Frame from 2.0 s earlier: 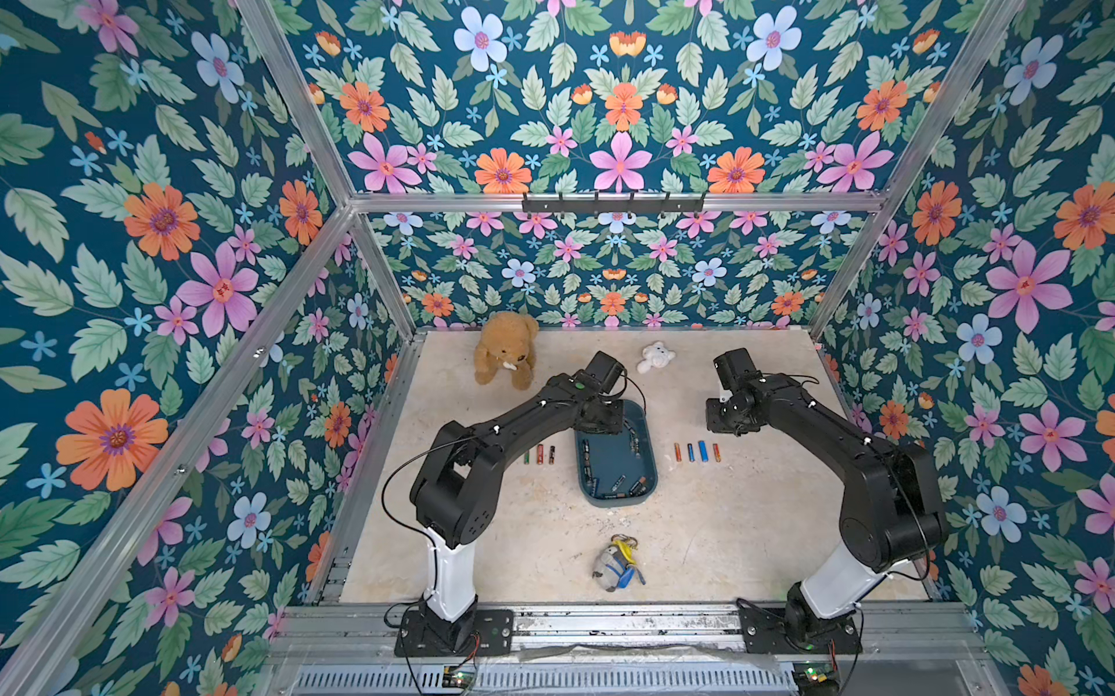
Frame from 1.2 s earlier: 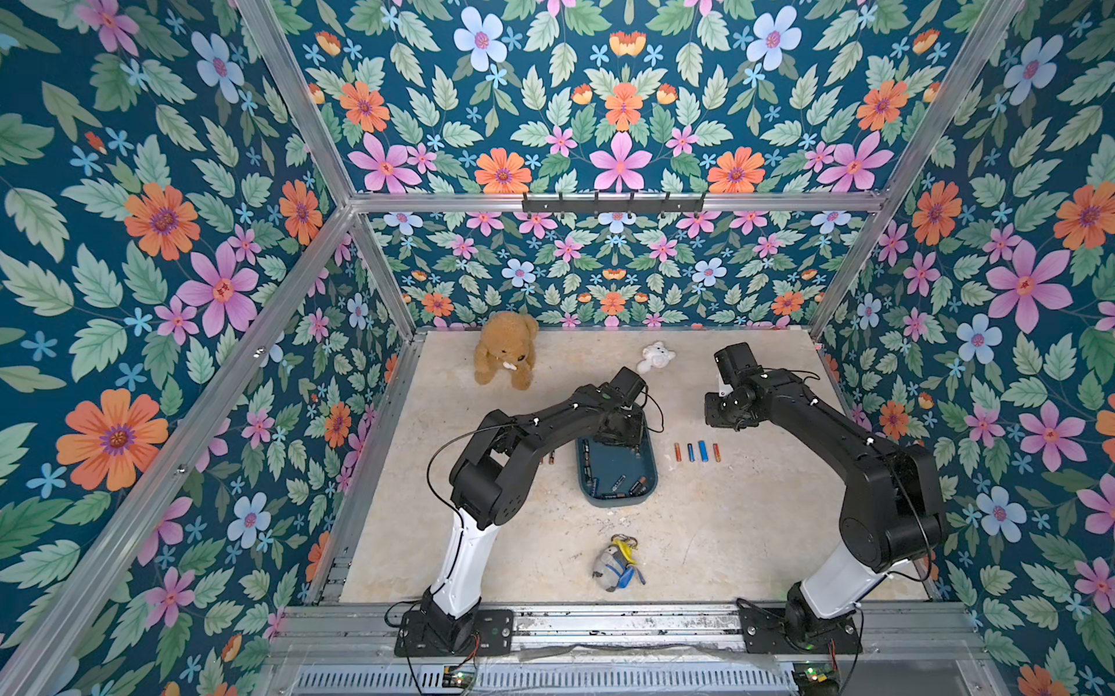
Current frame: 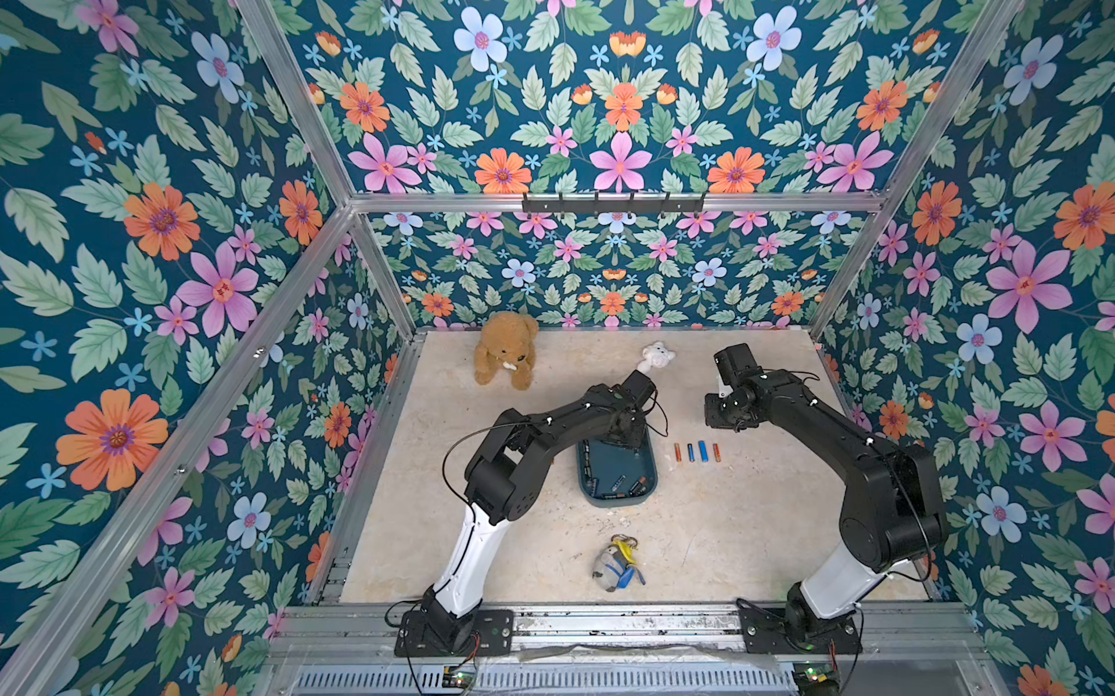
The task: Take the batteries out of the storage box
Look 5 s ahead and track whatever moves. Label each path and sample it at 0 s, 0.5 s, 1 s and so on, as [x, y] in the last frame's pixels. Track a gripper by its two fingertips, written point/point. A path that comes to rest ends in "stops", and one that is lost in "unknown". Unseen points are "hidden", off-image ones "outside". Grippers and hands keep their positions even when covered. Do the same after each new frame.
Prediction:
left gripper: [627, 447]/[634, 449] [617, 442]/[624, 443] [596, 433]/[603, 434] [551, 429]/[558, 429] [509, 444]/[516, 444] [509, 451]/[516, 451] [509, 454]/[516, 454] [510, 456]/[517, 456] [510, 456]/[518, 456] [508, 454]/[519, 454] [507, 446]/[519, 446]
right gripper: [721, 426]/[732, 426] [717, 427]/[727, 427] [708, 428]/[718, 428] [695, 426]/[705, 426] [693, 423]/[704, 423] [693, 423]/[704, 423] [693, 423]/[704, 423] [693, 423]/[704, 423] [693, 423]/[704, 423] [693, 423]/[704, 423] [676, 422]/[686, 421]

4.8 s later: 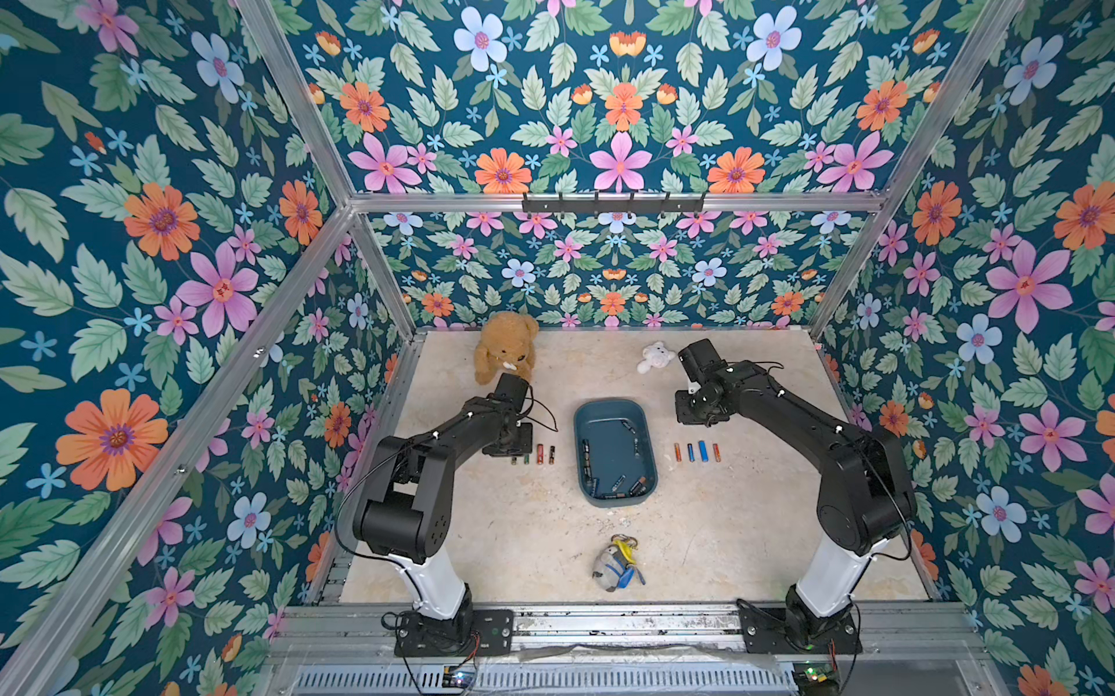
right gripper: [693, 423]/[704, 423] [650, 421]/[660, 418] [629, 435]/[639, 432] [630, 442]/[639, 439] [630, 449]/[639, 447] [645, 440]/[653, 439] [663, 428]/[671, 426] [692, 419]/[699, 419] [710, 436]/[717, 436] [728, 453]/[735, 453] [730, 455]/[737, 455]

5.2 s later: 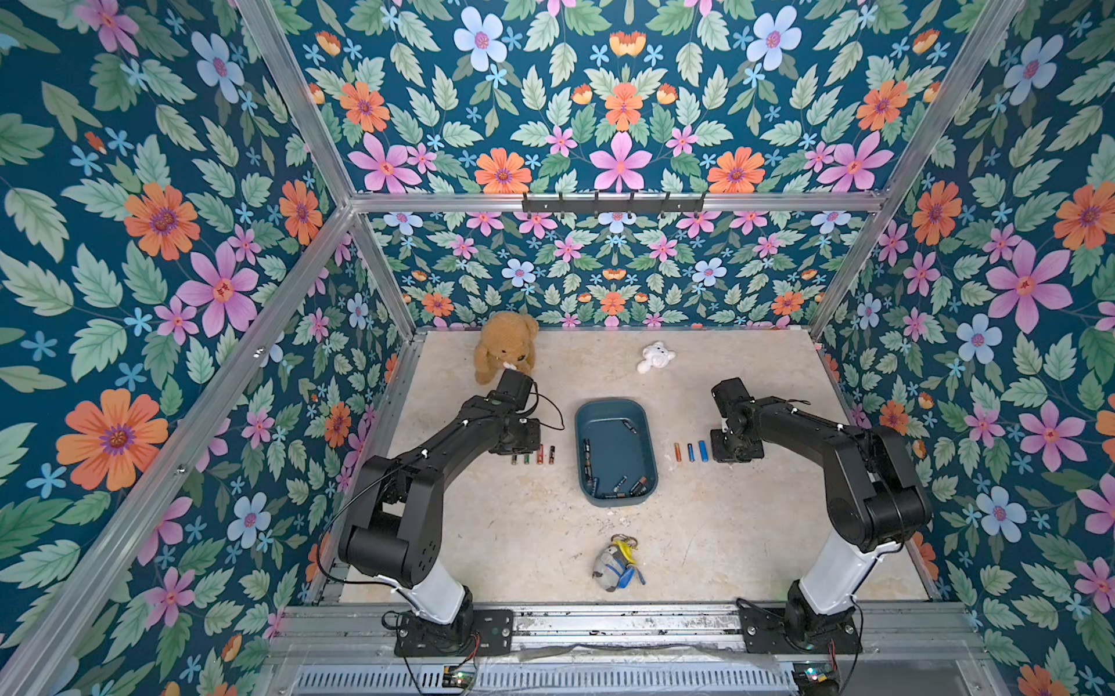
left gripper: [514, 449]/[524, 449] [514, 449]/[524, 449] [514, 449]/[524, 449] [519, 444]/[529, 444] [548, 433]/[559, 435] [585, 431]/[595, 435] [593, 439]/[603, 444] [599, 446]/[609, 451] stops
right gripper: [728, 454]/[735, 454] [728, 452]/[735, 452] [727, 452]/[737, 452] [729, 450]/[739, 450] [730, 442]/[740, 442] [727, 435]/[737, 435] stops

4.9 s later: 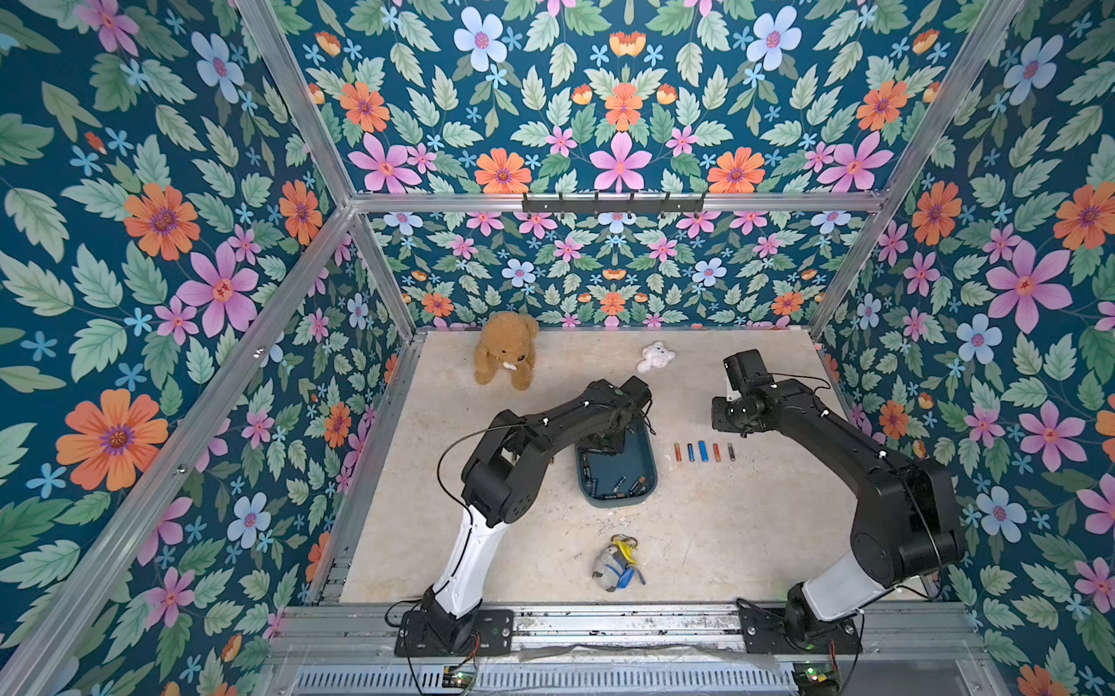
black and red battery: [587, 452] [587, 452] [594, 456] hidden hidden hidden hidden [500, 452] stops
left gripper: [594, 451]/[603, 454] [594, 449]/[603, 452] [592, 454]/[599, 458] [592, 454]/[599, 456] [596, 442]/[603, 444] [559, 436]/[566, 438] [523, 435]/[530, 437] [502, 447]/[509, 448] [498, 453]/[505, 453] stops
right gripper: [728, 430]/[739, 430] [728, 430]/[739, 430] [728, 430]/[739, 430] [728, 428]/[739, 428] [725, 425]/[735, 425] [717, 422]/[727, 422] [710, 420]/[720, 420] stops

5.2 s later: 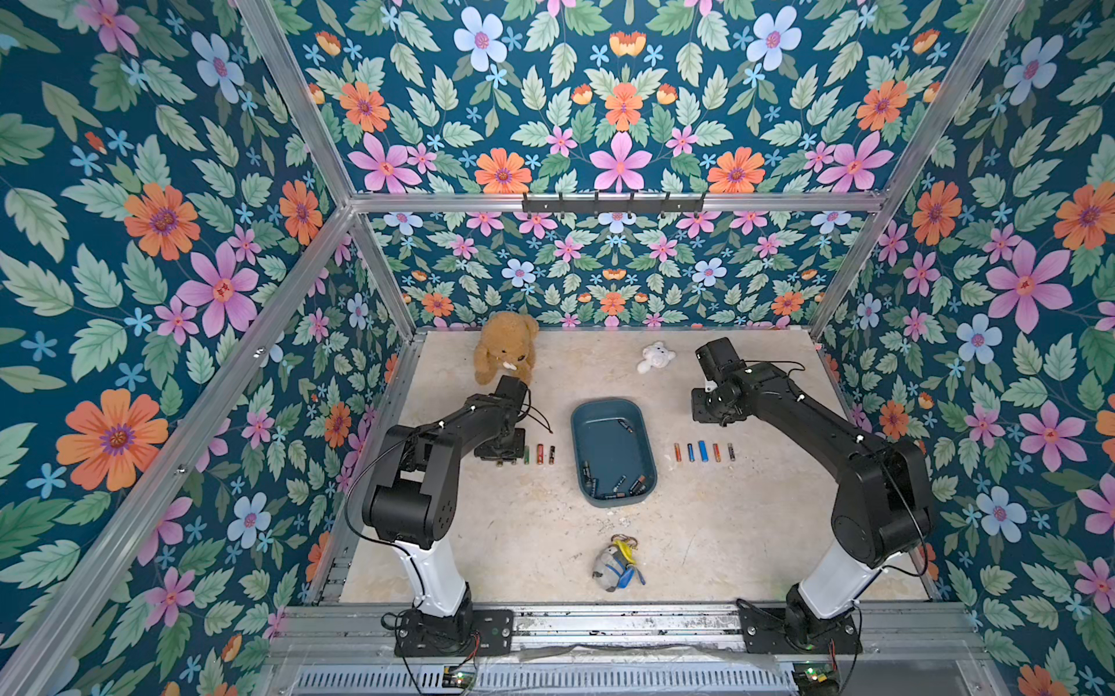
black and copper battery: [638, 485] [638, 485] [638, 485] [638, 485] [638, 485] [638, 485] [638, 486] [639, 485] [636, 469] [631, 464] [630, 460]
left gripper: [497, 456]/[504, 456] [495, 456]/[507, 456] [496, 445]/[508, 445] [512, 434]/[525, 432] [545, 438]/[560, 435] [566, 450]/[581, 447] [573, 453]/[582, 452] [577, 448]/[582, 448] [574, 430]/[579, 429] stops

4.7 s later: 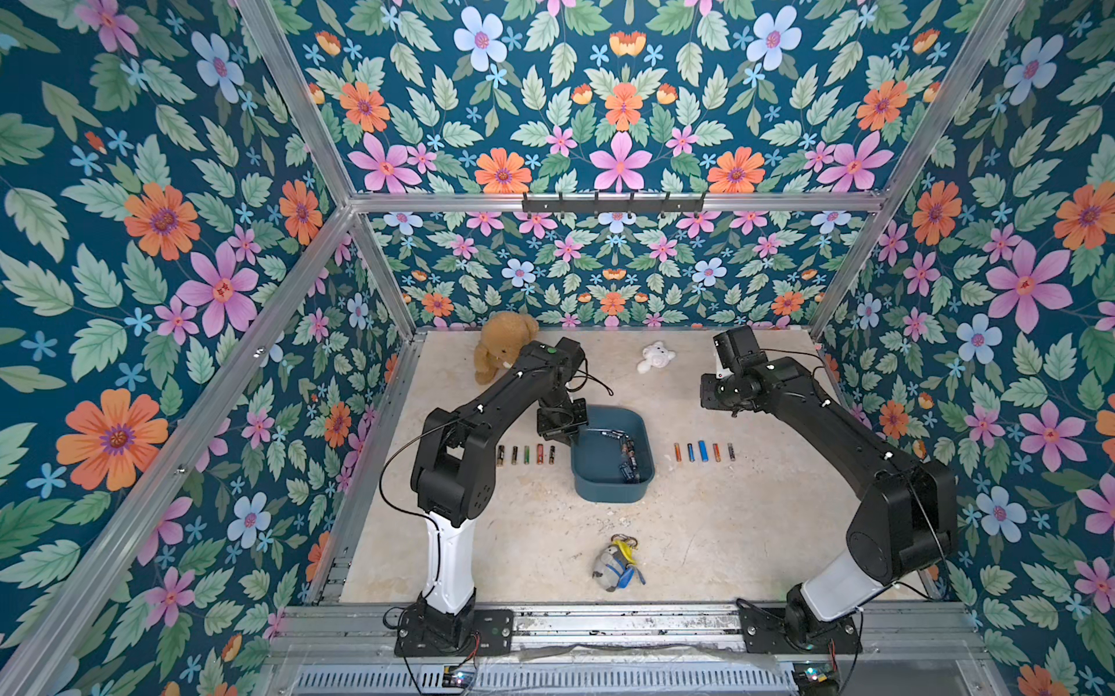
left gripper: [570, 438]/[575, 437] [570, 437]/[575, 435] [570, 444]/[582, 440] [542, 438]/[554, 433] [519, 436]/[531, 431] stops
right gripper: [718, 409]/[728, 409] [718, 409]/[728, 409] [707, 414]/[718, 414] [665, 427]/[675, 424] [630, 440]/[641, 435] [629, 453]/[639, 448] [630, 458]/[638, 454] [630, 456]/[637, 453] [633, 441]/[640, 437] [663, 422]/[670, 420] [716, 429]/[723, 427]

